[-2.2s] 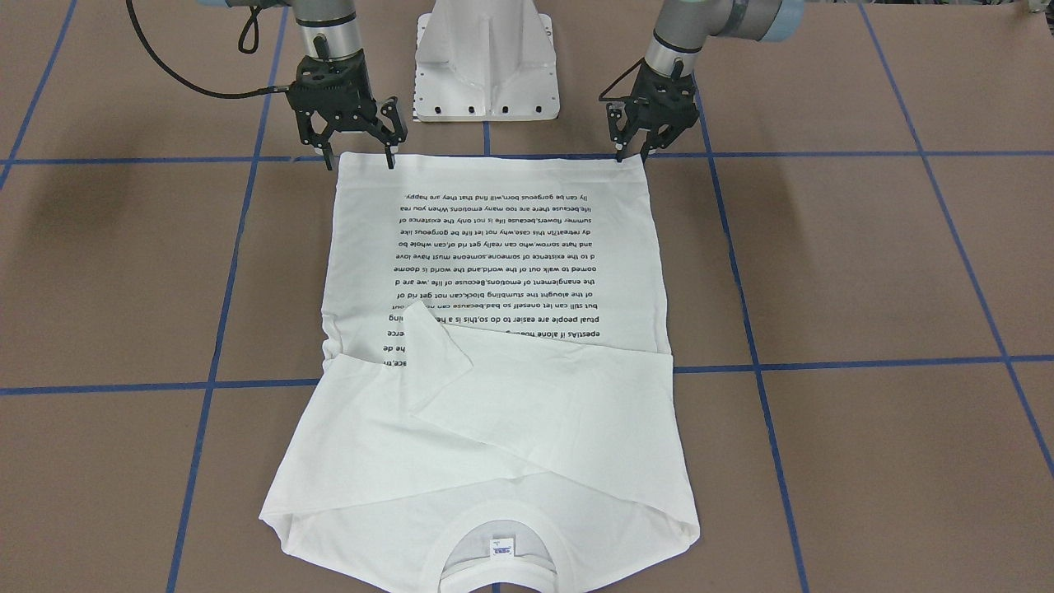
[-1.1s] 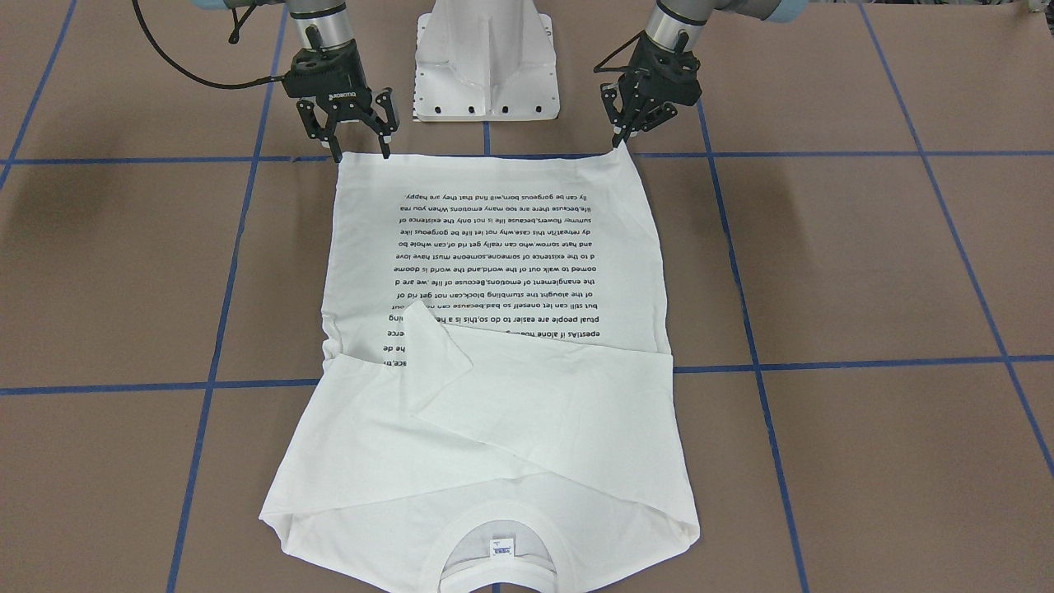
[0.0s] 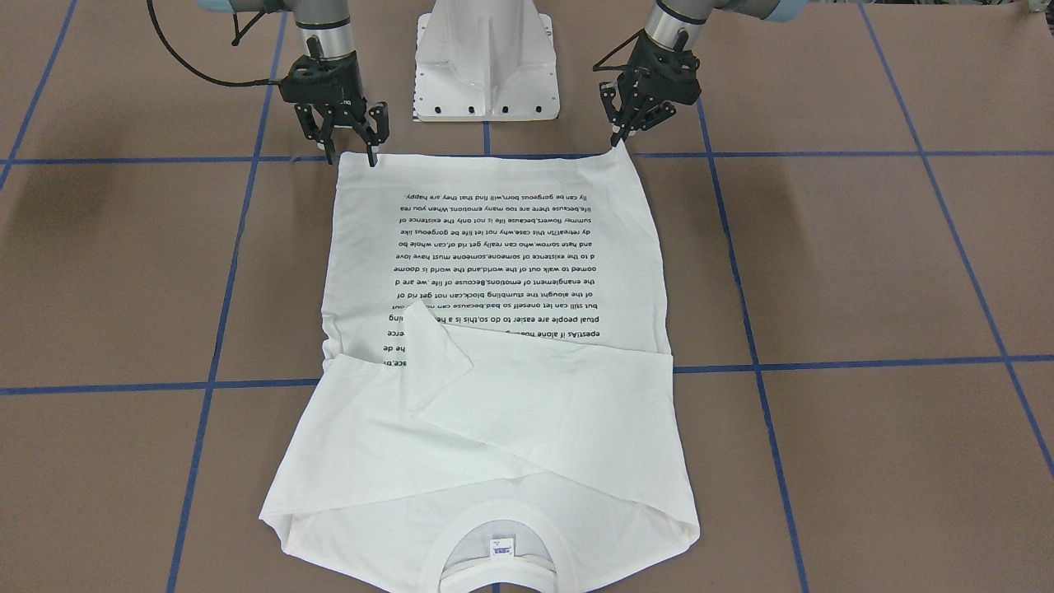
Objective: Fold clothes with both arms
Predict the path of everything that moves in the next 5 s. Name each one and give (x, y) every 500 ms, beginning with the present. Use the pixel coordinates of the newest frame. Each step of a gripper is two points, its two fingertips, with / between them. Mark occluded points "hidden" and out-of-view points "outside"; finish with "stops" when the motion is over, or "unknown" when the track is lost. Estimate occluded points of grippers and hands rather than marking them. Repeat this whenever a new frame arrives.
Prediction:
white printed T-shirt: (492, 382) (492, 382) (492, 382) (492, 382) (492, 382) (492, 381) (492, 380) (492, 375) (487, 326) (482, 277) (483, 306)
robot's left gripper: (615, 146)/(614, 146) (615, 146)/(613, 145) (615, 146)/(613, 145) (614, 145)/(613, 144) (614, 144)/(613, 143) (614, 143)/(612, 143) (613, 143)/(612, 142) (610, 130)/(609, 130) (632, 42)/(630, 41) (633, 49)/(632, 49) (672, 139)/(670, 139)
robot's right gripper: (373, 167)/(335, 164) (370, 170)/(336, 168) (366, 171)/(340, 169) (362, 171)/(334, 168) (365, 166)/(332, 163) (364, 165)/(336, 162) (358, 165)/(347, 164) (348, 147)/(347, 147) (304, 58)/(302, 58) (300, 59)/(298, 59) (280, 128)/(278, 128)

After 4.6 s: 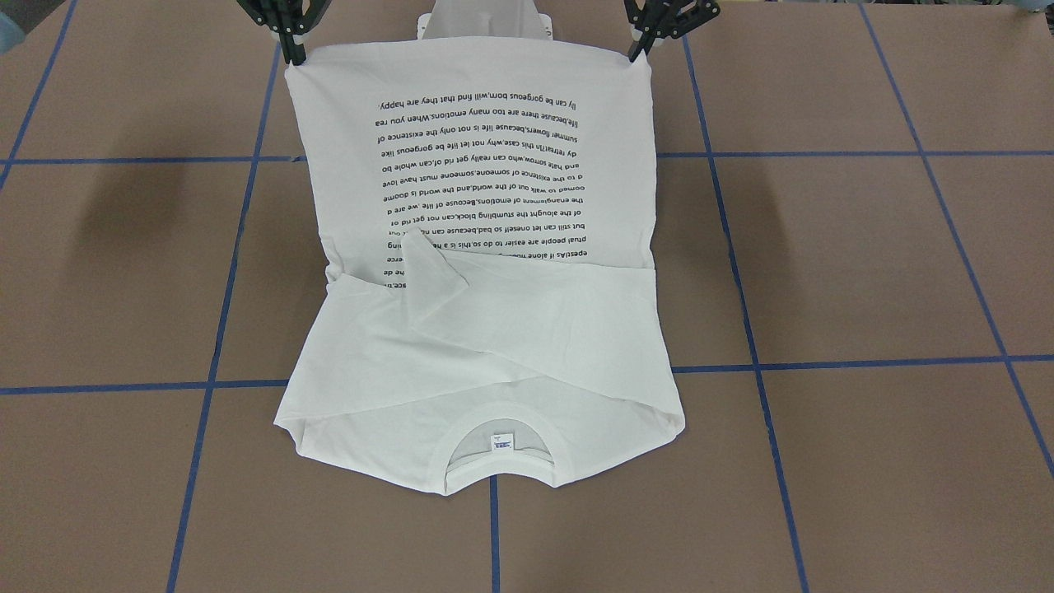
white printed T-shirt: (481, 270) (483, 311) (485, 352) (488, 363) (492, 367) (494, 369) (494, 369) (494, 370) (494, 371) stops
robot's left gripper: (636, 60)/(634, 60) (679, 151)/(677, 150) (704, 258)/(702, 258) (696, 363)/(694, 363) (690, 414)/(688, 414) (668, 416)/(667, 416) (676, 414)/(656, 412) (705, 346)/(648, 334) (674, 286)/(623, 273) (660, 279)/(615, 268) (638, 278)/(632, 276)
robot's right gripper: (299, 65)/(297, 64) (277, 142)/(275, 142) (279, 261)/(277, 260) (306, 362)/(303, 361) (313, 433)/(310, 433) (308, 442)/(306, 441) (307, 446)/(295, 443) (329, 419)/(267, 410) (337, 398)/(271, 392) stops

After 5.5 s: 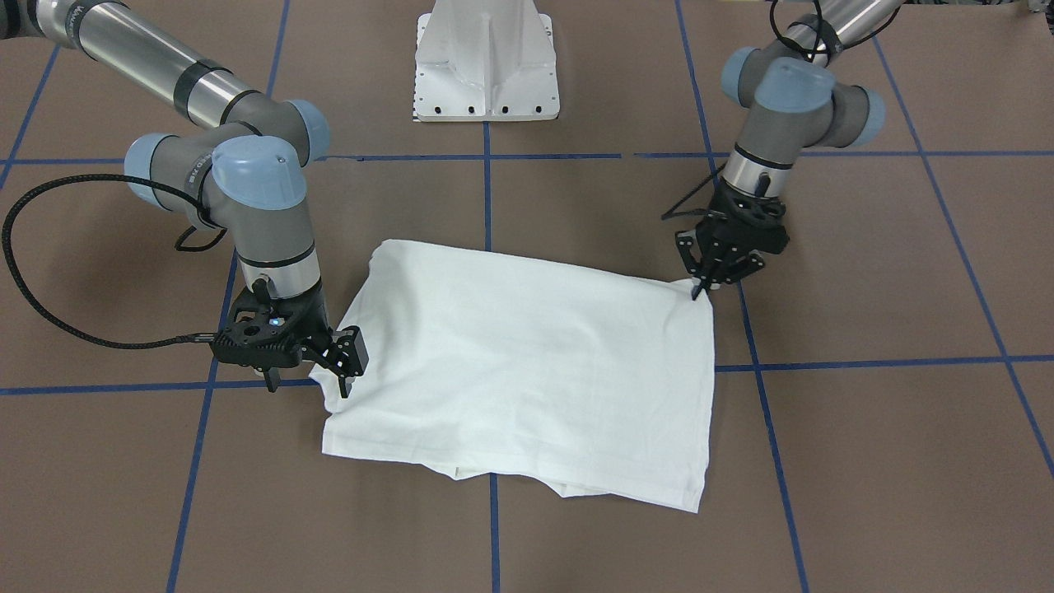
white printed T-shirt: (527, 376) (631, 414) (646, 424) (650, 431) (655, 437) (655, 438) (655, 438) (655, 438) (654, 439) (652, 440) (611, 410)
robot's left gripper: (700, 301)/(698, 301) (829, 429)/(827, 428) (840, 544)/(836, 544) (845, 515)/(795, 504) (857, 485)/(781, 467) (853, 475)/(778, 458) (856, 469)/(782, 452) stops
robot's right gripper: (345, 394)/(279, 389) (360, 386)/(295, 382) (388, 368)/(324, 366) (461, 350)/(401, 342) (514, 328)/(464, 307) (527, 312)/(483, 289) (527, 311)/(498, 295) (527, 308)/(497, 292) (518, 308)/(504, 300) (501, 315)/(501, 315) (419, 296)/(418, 296)

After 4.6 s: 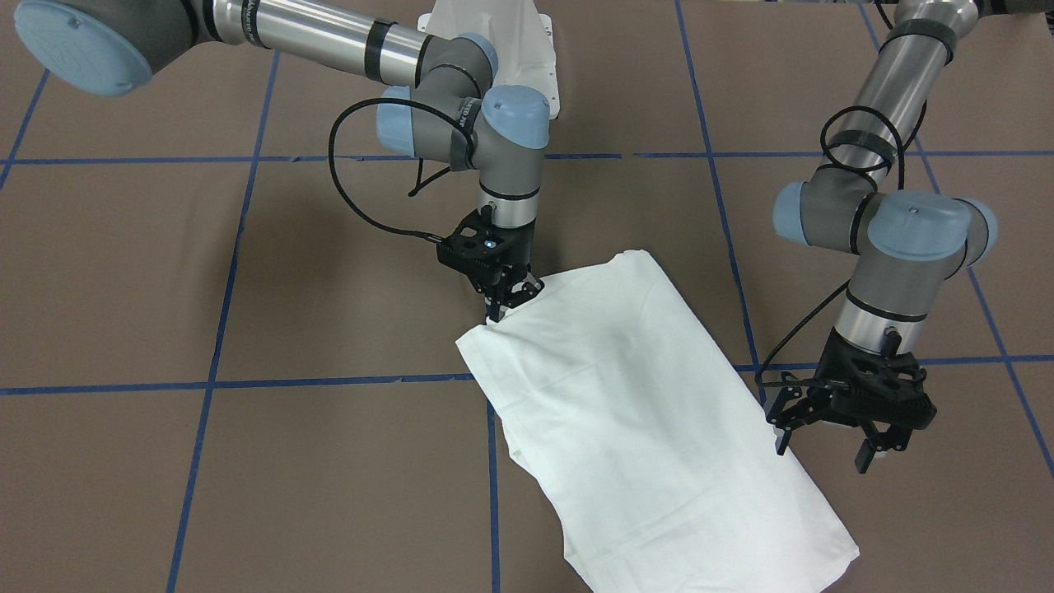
white printed T-shirt: (652, 440) (605, 406) (557, 372) (533, 355) stops
robot's left gripper: (856, 468)/(782, 451) (855, 466)/(781, 450) (855, 465)/(781, 449) (853, 464)/(780, 448) (828, 452)/(757, 432) (754, 355)/(691, 336) (652, 197)/(600, 186) (614, 183)/(569, 181) (603, 185)/(561, 183) (594, 180)/(556, 178) (570, 182)/(568, 182)
robot's right gripper: (494, 319)/(494, 319) (412, 284)/(411, 284) (428, 192)/(428, 192) (447, 168)/(444, 167) (455, 182)/(415, 173) (439, 210)/(383, 204) (401, 222)/(350, 222) stops

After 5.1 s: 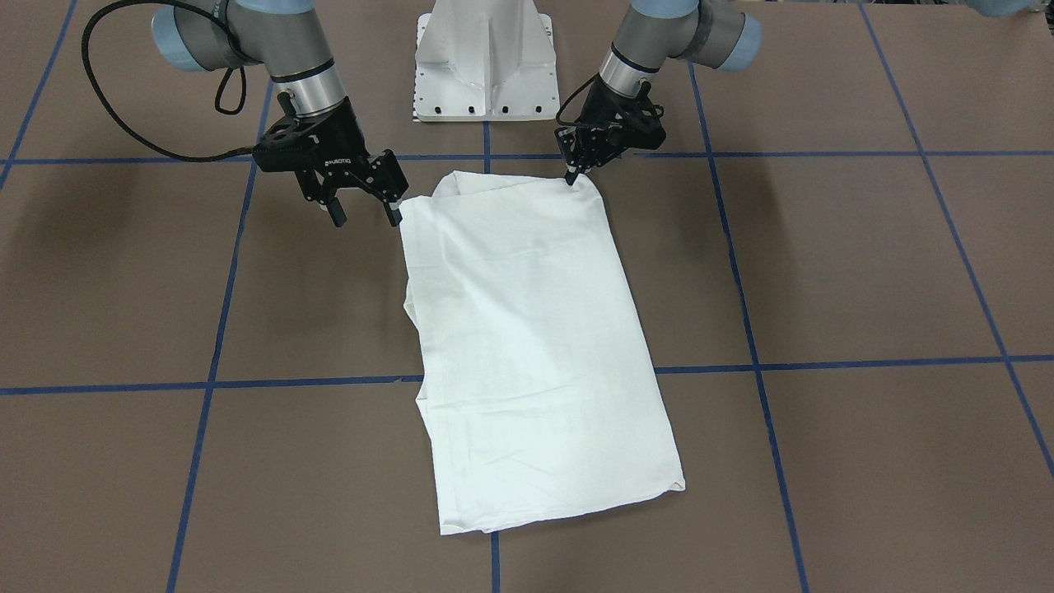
robot's left gripper: (571, 183)/(569, 183) (586, 186)/(563, 185) (598, 189)/(564, 187) (604, 192)/(569, 189) (601, 193)/(567, 191) (586, 196)/(571, 195) stops
robot's right gripper: (396, 226)/(345, 226) (396, 226)/(345, 226) (396, 226)/(345, 226) (397, 226)/(345, 226) (396, 226)/(345, 226) (395, 227)/(344, 227) (404, 234)/(360, 229) (432, 224)/(391, 210) (449, 209)/(410, 195) (452, 214)/(418, 201) (456, 215)/(426, 204)

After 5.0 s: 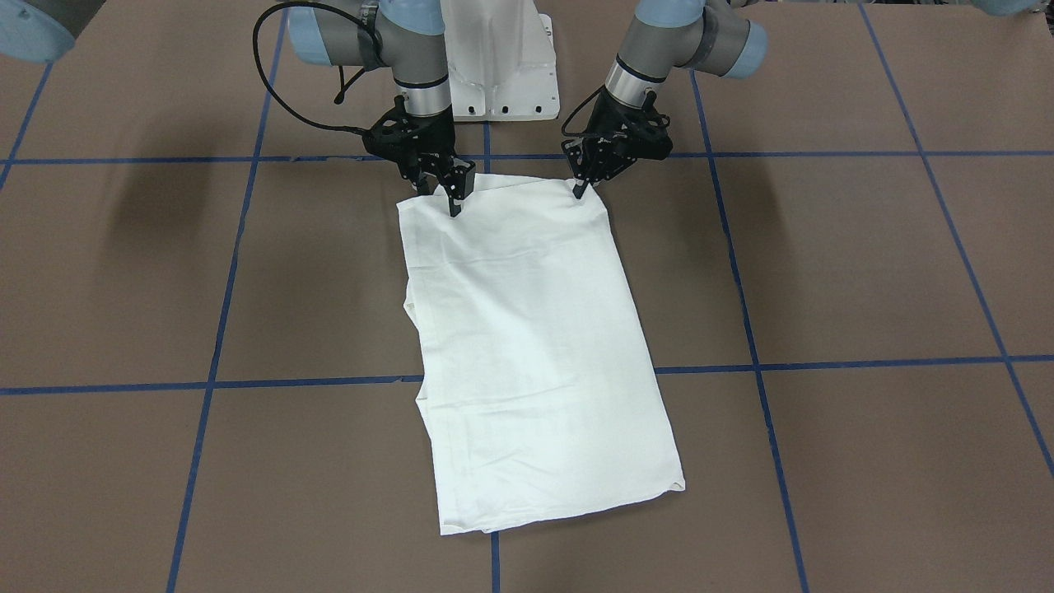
white printed T-shirt: (532, 354) (532, 353) (532, 353) (526, 315) (518, 253) (525, 271) (534, 299) (541, 326) (545, 331) stops
robot's left gripper: (579, 197)/(577, 197) (579, 197)/(577, 197) (577, 194)/(575, 193) (570, 156)/(568, 155) (571, 90)/(569, 90) (581, 129)/(578, 129) (621, 227)/(618, 227) (635, 319)/(633, 319) (642, 340)/(639, 340) (651, 339)/(630, 339) (668, 321)/(608, 316)
robot's right gripper: (456, 215)/(425, 203) (447, 214)/(440, 212) (447, 216)/(445, 215) (439, 184)/(436, 183) (418, 120)/(416, 120) (432, 153)/(429, 152) (450, 243)/(447, 242) (491, 330)/(489, 329) (490, 355)/(488, 354) (503, 363)/(499, 362) (525, 367)/(476, 356)

